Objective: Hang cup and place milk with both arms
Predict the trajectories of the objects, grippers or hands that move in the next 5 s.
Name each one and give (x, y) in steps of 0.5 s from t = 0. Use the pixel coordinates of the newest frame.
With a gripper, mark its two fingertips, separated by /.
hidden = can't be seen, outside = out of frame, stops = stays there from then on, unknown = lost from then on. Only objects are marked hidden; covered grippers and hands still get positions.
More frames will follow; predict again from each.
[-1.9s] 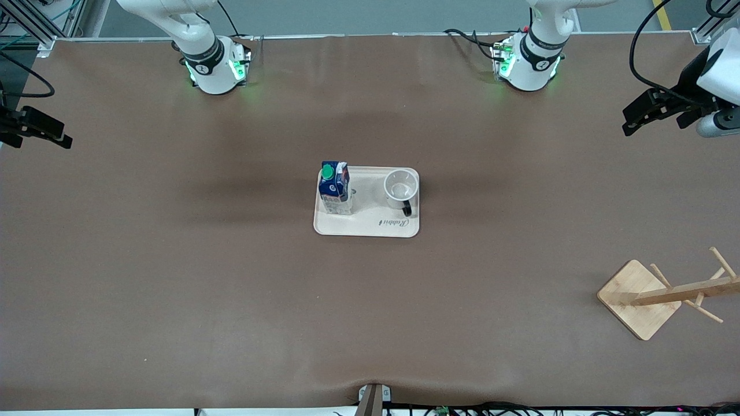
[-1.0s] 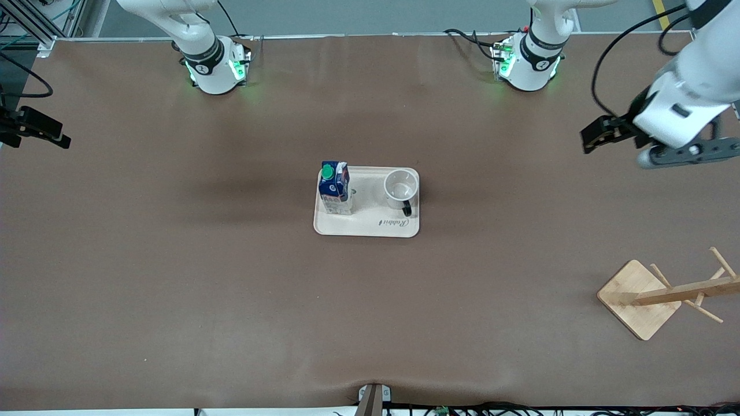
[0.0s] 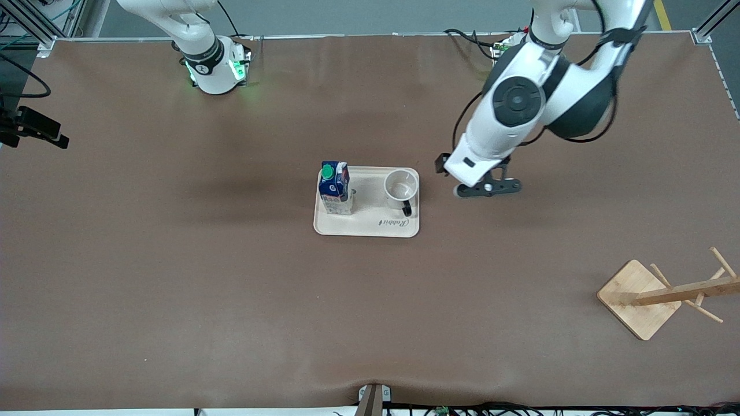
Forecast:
white smiley mug: (401, 188) (401, 188) (401, 188) (400, 190) (403, 191) (462, 187) (543, 186) (621, 187) (658, 199) (675, 209) (691, 220)
robot's left gripper: (447, 172)/(484, 169) (410, 176)/(441, 171) (400, 186)/(424, 179) (406, 183)/(413, 182) (417, 186)/(419, 185) (485, 181)/(488, 180) (573, 185)/(576, 186) (650, 189)/(653, 190) (689, 203)/(693, 204) (698, 215)/(701, 216) (719, 227)/(722, 228)
robot's right gripper: (20, 143)/(66, 144) (19, 143)/(65, 144) (22, 147)/(68, 149) (29, 164)/(75, 165) (49, 174)/(93, 174) (66, 178)/(109, 177) (123, 183)/(164, 176) (180, 177)/(219, 170) (260, 177)/(297, 170) (300, 175)/(336, 173) (312, 173)/(347, 172)

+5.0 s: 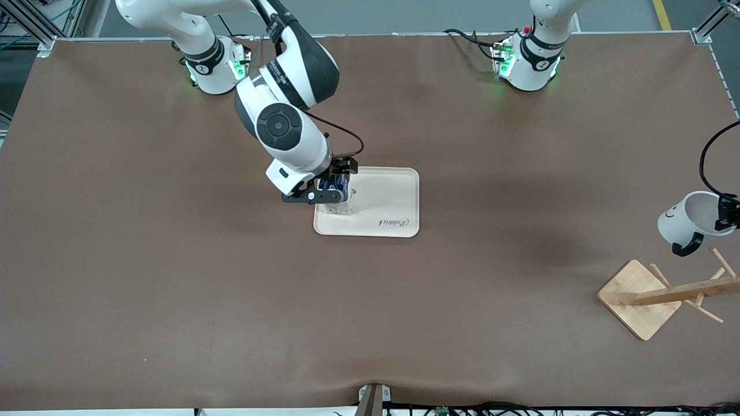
white smiley mug: (690, 220) (709, 225) (702, 248) (691, 274) (694, 268) stops
blue and white milk carton: (335, 188) (335, 188) (335, 188) (334, 189) (273, 201) (211, 211) (159, 214) (146, 214) stops
robot's left gripper: (718, 226)/(721, 227) outside outside (722, 239)/outside (708, 222)/outside (698, 206)/outside (673, 209)/(717, 209) (648, 209)/(693, 205) (623, 188)/(672, 183) (623, 167)/(672, 162) (632, 160)/(683, 155)
robot's right gripper: (312, 173)/(347, 172) (317, 172)/(351, 172) (323, 173)/(350, 173) (325, 172)/(344, 174) (272, 183)/(290, 188) (189, 197)/(208, 201) (127, 203)/(144, 204) (123, 202)/(140, 202) (123, 199)/(140, 199) (116, 197)/(146, 197) (112, 195)/(144, 195)

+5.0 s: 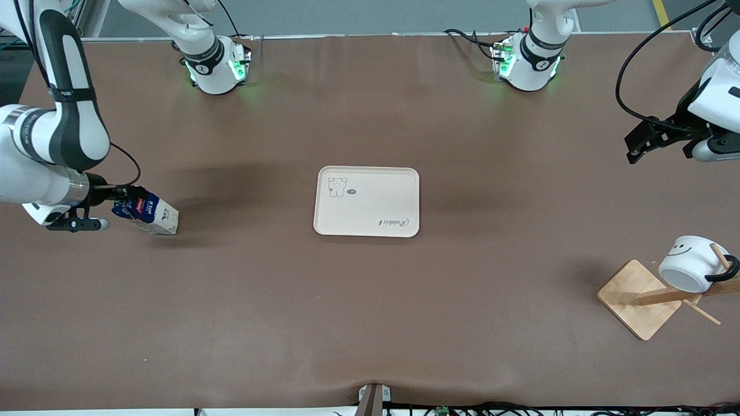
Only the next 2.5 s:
robot's left gripper: (632, 160)/(683, 155) (636, 151)/(687, 145) (636, 148)/(687, 142) (637, 145)/(689, 139) (627, 147)/(679, 142) (620, 149)/(670, 145)
robot's right gripper: (112, 196)/(144, 196) (77, 208)/(114, 207) (31, 212)/(74, 211) (26, 188)/(66, 187) (6, 175)/(52, 173) (5, 145)/(53, 143)

